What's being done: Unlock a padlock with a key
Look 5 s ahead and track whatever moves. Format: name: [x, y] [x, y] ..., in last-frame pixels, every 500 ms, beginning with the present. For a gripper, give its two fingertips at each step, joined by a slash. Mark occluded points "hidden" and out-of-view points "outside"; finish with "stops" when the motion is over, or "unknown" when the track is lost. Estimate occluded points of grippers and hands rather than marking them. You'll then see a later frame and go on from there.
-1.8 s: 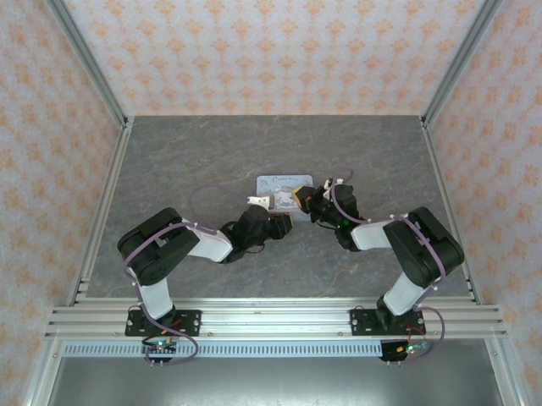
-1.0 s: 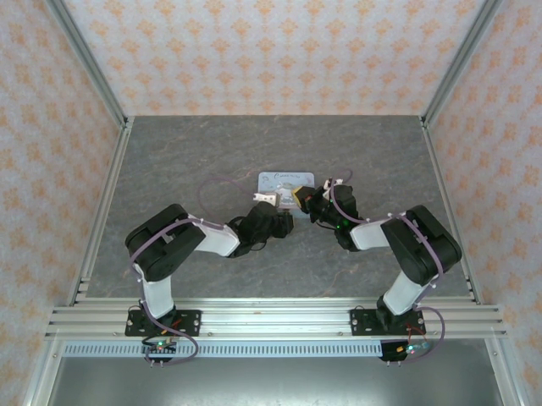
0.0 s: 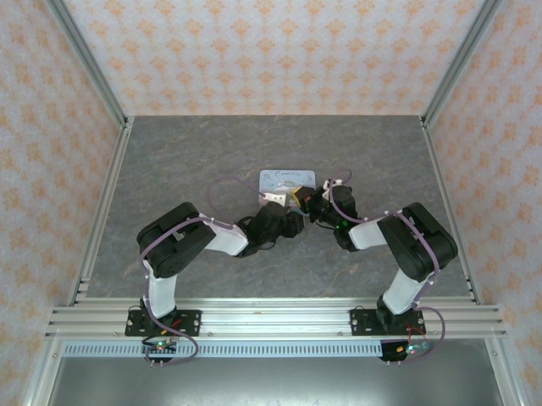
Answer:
small padlock: hidden hidden hidden hidden [294, 210] [287, 211] [283, 213] [284, 215] [286, 213] [289, 209] [290, 207]
small metal key: [289, 189] [290, 189] [290, 189] [290, 189] [292, 188] [295, 185] [297, 193] [298, 216] [299, 226] [299, 223] [297, 219]
robot's left gripper: [294, 219]/[305, 220] [296, 216]/[306, 215] [297, 215]/[306, 213] [299, 216]/[305, 214] [299, 217]/[301, 216] [294, 220]/[294, 220] [288, 219]/[288, 219] [287, 221]/[287, 221] [289, 219]/[289, 219] [293, 215]/[293, 215] [293, 215]/[294, 215]
robot's right gripper: [289, 193]/[289, 193] [290, 192]/[290, 192] [290, 191]/[290, 191] [290, 192]/[290, 192] [292, 191]/[292, 191] [295, 186]/[295, 186] [300, 194]/[300, 194] [299, 226]/[299, 226] [301, 230]/[301, 230] [301, 228]/[301, 228] [299, 223]/[299, 223]

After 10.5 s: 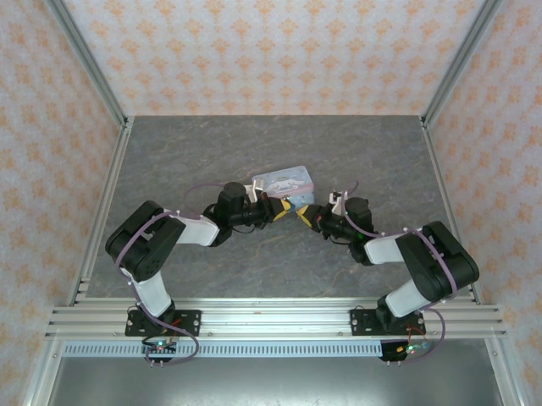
small padlock: [288, 202] [288, 202] [287, 202] [286, 201] [285, 200] [284, 198] [281, 193] stops
small metal key: [295, 210] [295, 208] [295, 208] [292, 209] [292, 207] [291, 204] [289, 198] stops
robot's left gripper: [291, 209]/[291, 209] [290, 209]/[291, 209] [290, 209]/[290, 209] [289, 209]/[290, 209] [288, 209]/[289, 208] [288, 207]/[288, 206] [286, 199]/[286, 199] stops
robot's right gripper: [297, 214]/[297, 214] [296, 212]/[296, 212] [296, 212]/[296, 212] [294, 213]/[294, 213] [295, 211]/[295, 211] [294, 209]/[294, 209] [291, 202]/[291, 202] [290, 198]/[290, 198] stops

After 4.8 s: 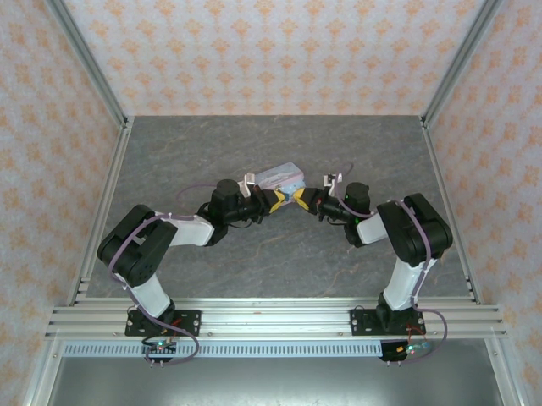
small padlock: [281, 193] [282, 193] [283, 193] [281, 199] [280, 205] [277, 210] stops
small metal key: [290, 195] [290, 195] [289, 195] [287, 202] [285, 210] [285, 217] stops
robot's left gripper: [286, 200]/[286, 200] [286, 199]/[286, 199] [287, 200]/[288, 200] [285, 200]/[285, 200] [283, 212]/[283, 212] [278, 216]/[278, 216] stops
robot's right gripper: [292, 198]/[292, 198] [291, 197]/[291, 197] [289, 197]/[289, 197] [286, 197]/[286, 197] [285, 210]/[285, 210] [286, 209]/[289, 218] [286, 209]/[294, 214] [284, 227]/[296, 224] [283, 230]/[293, 224] [278, 230]/[287, 223] [277, 223]/[283, 218]

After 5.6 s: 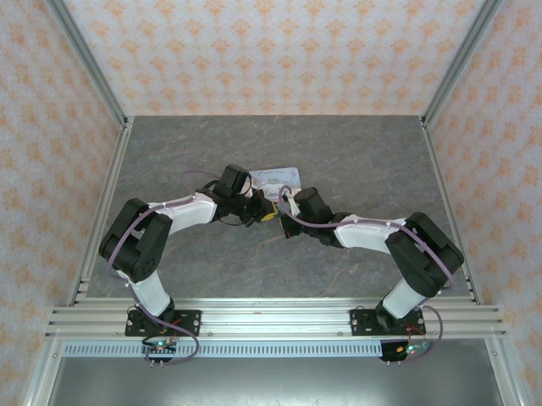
small padlock: [277, 210] [274, 215] [272, 219] [271, 220] [271, 217] [271, 211] [271, 209] [272, 210] [273, 208] [281, 211] [287, 214]
small metal key: [281, 216] [279, 222] [277, 226] [276, 226] [275, 224] [276, 222] hidden hidden hidden hidden hidden
robot's left gripper: [278, 215]/[278, 214] [277, 217]/[277, 216] [270, 224]/[275, 221] [260, 229]/[275, 221] [247, 223]/[270, 212] [239, 214]/[261, 199] [238, 210]/[259, 193] [239, 208]/[260, 191] [240, 206]/[260, 190] [240, 207]/[260, 190] [240, 210]/[266, 200]
robot's right gripper: [278, 221]/[278, 221] [282, 221]/[294, 214] [279, 222]/[292, 219] [273, 221]/[286, 221] [265, 210]/[278, 211] [271, 212]/[281, 212] [265, 219]/[275, 217] [266, 221]/[273, 219] [270, 220]/[272, 219] [278, 221]/[279, 221] [284, 226]/[284, 226]

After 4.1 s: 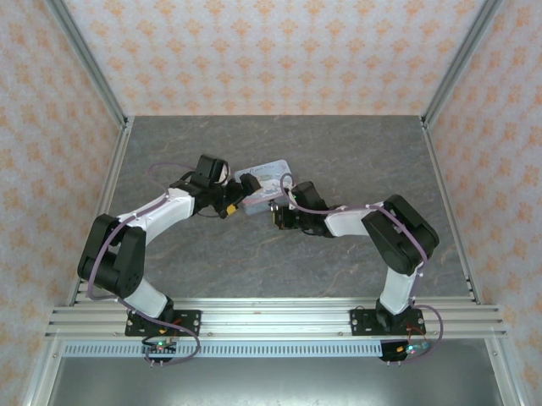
light blue cartoon tin box: [265, 187] [270, 190] [275, 194] [276, 195] [277, 195] [279, 194] [280, 193] [280, 191] stops
small padlock: [274, 208] [283, 211] [288, 215] [290, 214] [292, 213] [294, 211] [296, 209] [298, 205] [301, 200] [308, 195] [311, 204]
robot's left gripper: [240, 206]/[260, 190] [239, 207]/[260, 190] [241, 209]/[269, 200] [234, 209]/[263, 203] [232, 210]/[262, 207] [233, 209]/[263, 206] [236, 208]/[265, 205] [239, 207]/[268, 204] stops
robot's right gripper: [272, 219]/[272, 219] [280, 223]/[280, 223] [284, 226]/[284, 226] [285, 226]/[285, 226] [288, 224]/[288, 224] [289, 224]/[289, 224] [288, 220]/[288, 220] [292, 213]/[292, 213] [294, 209]/[294, 209] [299, 202]/[299, 202] [305, 210]/[305, 210]

